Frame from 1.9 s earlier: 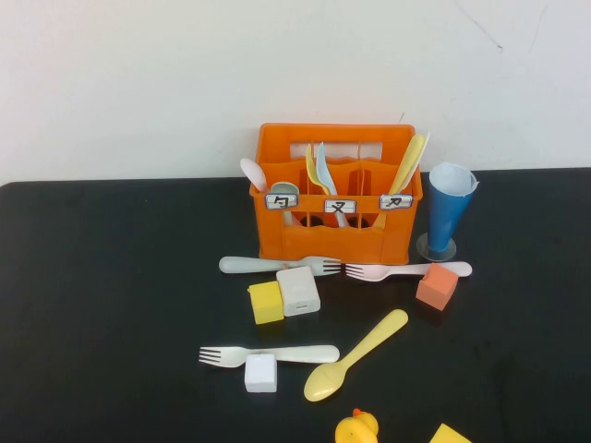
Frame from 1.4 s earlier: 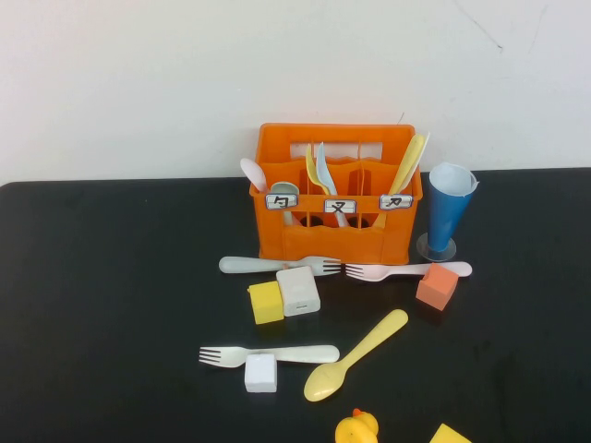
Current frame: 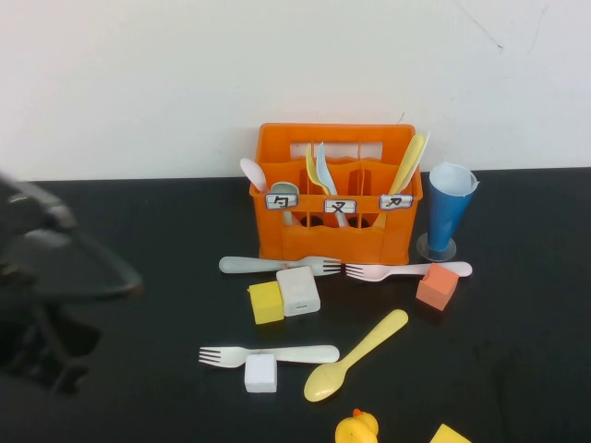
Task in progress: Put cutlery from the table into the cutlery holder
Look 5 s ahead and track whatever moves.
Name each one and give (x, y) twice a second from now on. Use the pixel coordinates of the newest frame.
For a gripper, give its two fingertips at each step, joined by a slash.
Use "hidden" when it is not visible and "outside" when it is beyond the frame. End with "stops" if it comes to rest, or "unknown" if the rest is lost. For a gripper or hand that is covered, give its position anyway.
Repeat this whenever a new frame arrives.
yellow plastic spoon: (351, 360) (351, 360) (351, 360) (350, 358) (348, 353) (351, 329) (367, 237) (368, 113) (286, 70) (274, 133) (276, 185)
white plastic fork: (269, 355) (269, 355) (269, 355) (269, 355) (269, 353) (265, 346) stops
robot's left gripper: (98, 338)/(98, 338) (263, 329)/(263, 329) (353, 333)/(367, 351) (357, 339)/(376, 363) (371, 344)/(389, 363) (374, 339)/(383, 348) (404, 263)/(415, 271) (380, 81)/(395, 87) (277, 62)/(291, 63) (267, 117)/(280, 116) (252, 79)/(285, 77)

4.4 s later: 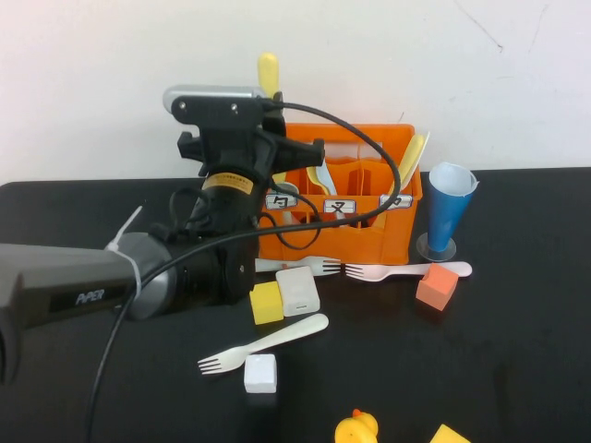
yellow plastic spoon: (273, 120) (276, 185) (277, 188) (277, 188) (277, 188) hidden hidden (277, 188) stops
white plastic fork: (264, 343) (264, 343) (264, 343) (264, 343) (264, 343) (264, 343) (264, 343) (264, 342) (266, 327) (287, 213) (307, 100)
robot's left gripper: (268, 113)/(281, 112) (252, 100)/(283, 98) (310, 58)/(314, 59) (300, 221)/(300, 221) (247, 310)/(247, 311) (283, 324)/(296, 348) (294, 336)/(305, 361) (295, 339)/(306, 363) (299, 349)/(304, 360) (316, 253)/(325, 266) (306, 74)/(323, 76)

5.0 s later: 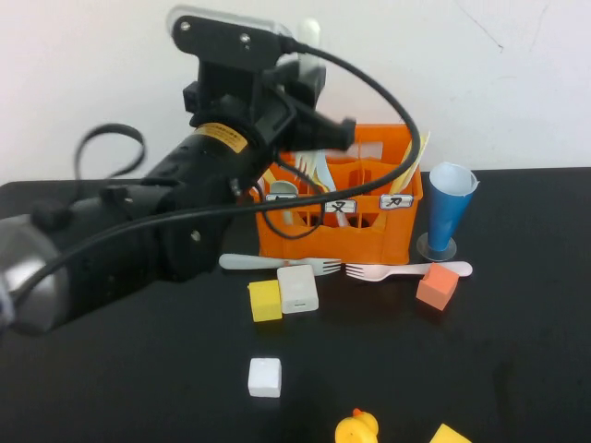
yellow plastic spoon: (277, 188) (277, 188) (277, 188) (277, 188) (277, 188) (277, 188) (277, 188) (277, 188) (279, 188) (290, 184) (301, 181)
white plastic fork: (307, 100) (332, 113) (344, 145) (344, 181) (354, 185) stops
robot's left gripper: (306, 74)/(323, 76) (333, 96)/(348, 96) (328, 116)/(354, 116) (308, 62)/(312, 62) (236, 188)/(236, 188) (145, 244)/(145, 244) (200, 245)/(200, 245) (236, 265)/(236, 265) (252, 241)/(255, 246) (236, 250)/(249, 271) (244, 252)/(254, 274)

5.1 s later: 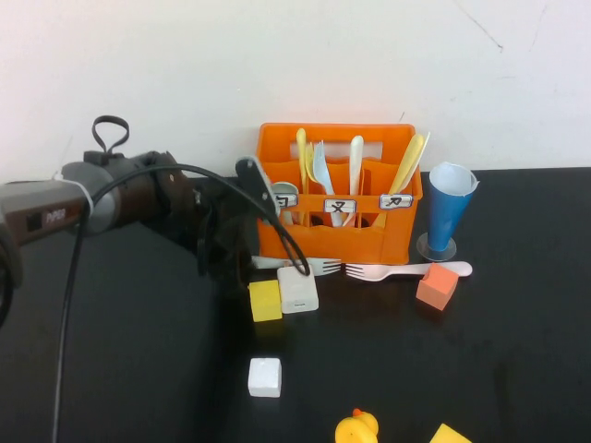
yellow plastic spoon: (303, 180) (296, 189) (301, 186) (294, 179) (287, 172) stops
white plastic fork: (354, 186) (354, 189) (352, 185) (346, 180) (340, 175) stops
pale grey-green plastic fork: (280, 264) (283, 277) (282, 258) (292, 250) (302, 241) (329, 249) (340, 279) (362, 332) (394, 389) (398, 401) (397, 399)
orange cutlery holder: (335, 194) (336, 194) (336, 192) (333, 187) (330, 182) stops
yellow cube: (265, 301) (261, 309) (259, 324) (259, 324) (259, 324) (259, 324) (259, 324) hidden hidden (259, 324) (259, 324)
white charger block: (297, 289) (301, 298) (304, 319) (304, 319) (304, 319) (304, 319) (304, 319) hidden hidden (304, 319) (304, 319)
robot's left gripper: (245, 263)/(255, 284) (254, 302)/(257, 309) (248, 271)/(249, 275) (254, 191)/(258, 193) (254, 195)/(257, 197) (310, 202)/(312, 204) (328, 241)/(330, 244) (366, 330)/(368, 333) (363, 382)/(363, 382) (370, 375)/(389, 406) (383, 396)/(398, 430)

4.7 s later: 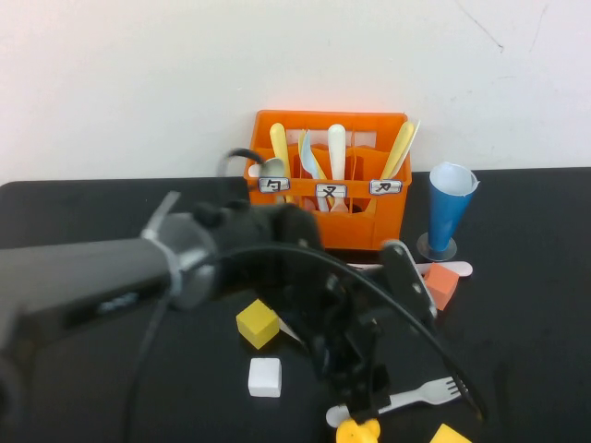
pale grey-green plastic fork: (397, 401) (396, 397) (395, 393) (366, 283) (337, 172) (324, 119) (334, 150) (342, 175) stops
yellow rubber duck: (357, 432) (365, 433) (373, 435) stops
robot's left gripper: (376, 384)/(390, 419) (394, 399)/(409, 433) (404, 407)/(409, 416) (371, 229)/(380, 236) (309, 100)/(318, 100) (335, 105)/(344, 105) (314, 121)/(341, 122) (279, 115)/(279, 115) (145, 214)/(145, 214) (9, 348)/(10, 348) outside

